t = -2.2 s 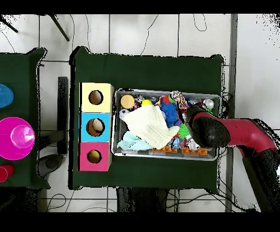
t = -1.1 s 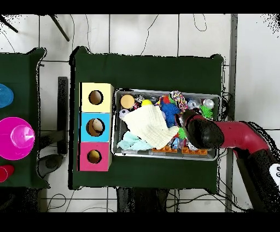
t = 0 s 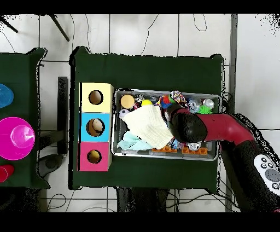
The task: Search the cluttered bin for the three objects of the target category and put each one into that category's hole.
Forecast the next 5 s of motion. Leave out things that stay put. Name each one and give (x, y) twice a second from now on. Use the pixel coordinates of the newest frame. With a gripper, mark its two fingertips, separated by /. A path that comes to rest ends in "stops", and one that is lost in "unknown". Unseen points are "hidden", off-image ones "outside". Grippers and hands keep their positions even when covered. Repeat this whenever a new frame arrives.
cream cloth: (149, 126) (148, 126) (148, 126) (147, 126) (147, 127) (147, 130) (148, 131) (153, 132) (160, 133) (165, 134) (163, 135)
light blue cloth: (135, 140) (135, 140) (135, 140) (135, 140) (135, 140) (135, 140) (135, 140) (136, 140) (140, 138) (144, 137) (143, 136)
gripper: (166, 107)/(174, 103) (161, 108)/(169, 104) (151, 112)/(159, 108) (144, 113)/(151, 108) (144, 114)/(152, 110) (146, 118)/(154, 115) (147, 119)/(154, 115) (152, 121)/(159, 118) (165, 125)/(173, 122) (174, 127)/(182, 124) (176, 134)/(184, 130)

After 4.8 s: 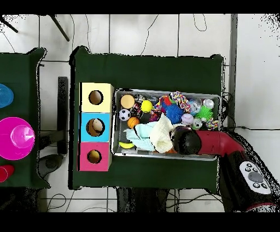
cream cloth: (164, 135) (163, 135) (162, 135) (162, 134) (162, 134) (162, 134) (162, 135) (161, 138) (161, 142) (162, 143) (163, 144)
gripper: (176, 132)/(183, 129) (175, 134)/(183, 130) (166, 132)/(175, 128) (160, 127)/(169, 123) (158, 124)/(167, 120) (156, 110)/(165, 107) (154, 104)/(162, 101) (150, 110)/(158, 108) (151, 121)/(158, 118) (151, 122)/(159, 119) (154, 128)/(161, 125)

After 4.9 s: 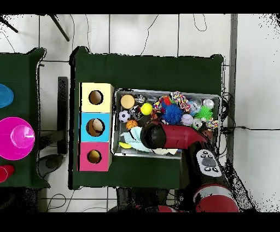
light blue cloth: (140, 140) (142, 142) stops
gripper: (153, 126)/(161, 123) (159, 138)/(167, 136) (167, 137)/(175, 135) (171, 127)/(179, 125) (171, 123)/(179, 120) (167, 112)/(175, 109) (159, 106)/(167, 103) (152, 108)/(160, 104) (142, 112)/(149, 108) (143, 118)/(150, 113) (149, 122)/(156, 118)

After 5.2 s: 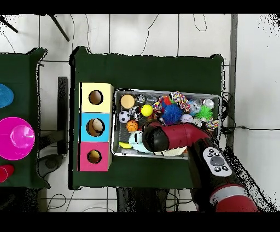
gripper: (150, 123)/(157, 118) (155, 123)/(162, 119) (155, 122)/(162, 118) (155, 124)/(162, 120) (155, 124)/(162, 120) (153, 123)/(161, 119) (152, 123)/(159, 119) (151, 122)/(157, 119) (153, 121)/(154, 120) (153, 120)/(155, 120) (152, 118)/(153, 118)

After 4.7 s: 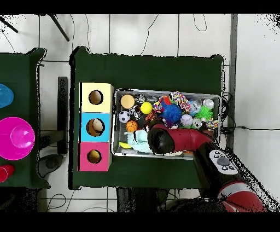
orange and black striped toy: (150, 117) (148, 116) (144, 114) (138, 112) (131, 110) (125, 110) (125, 110) (128, 117) (129, 129) (124, 136) (117, 140)
blue spiky ball: (172, 113) (172, 113) (172, 113) (168, 117) hidden hidden (137, 113) hidden hidden (134, 137) (128, 141)
cream cloth: (167, 144) (167, 144) (167, 143) (166, 141) (165, 139) stops
gripper: (153, 119)/(154, 118) (151, 118)/(152, 118) (149, 117)/(150, 116) (144, 115)/(146, 114) (136, 115)/(137, 114) (129, 114)/(130, 114) (130, 114)/(132, 114) (131, 121)/(133, 120) (132, 134)/(134, 133) (128, 140)/(130, 140) (121, 144)/(122, 143)

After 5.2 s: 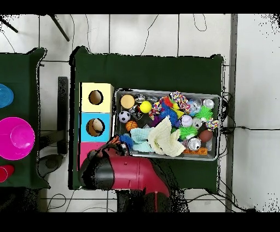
orange and black striped toy: (114, 141) (108, 143) (102, 146) (103, 143) (104, 139) (100, 142) (98, 144) (97, 151) (97, 151) (95, 152) (93, 153)
blue spiky ball: (125, 142) (119, 144) (118, 148) (118, 144) (118, 142) (117, 143) (117, 144) (118, 151) stops
gripper: (119, 144)/(120, 144) (112, 146)/(114, 146) (106, 149)/(107, 149) (108, 146)/(109, 146) (109, 141)/(110, 141) (105, 144)/(107, 144) (102, 145)/(103, 145) (102, 154)/(103, 154) (102, 154)/(104, 153) (101, 154)/(102, 154) (96, 156)/(97, 156)

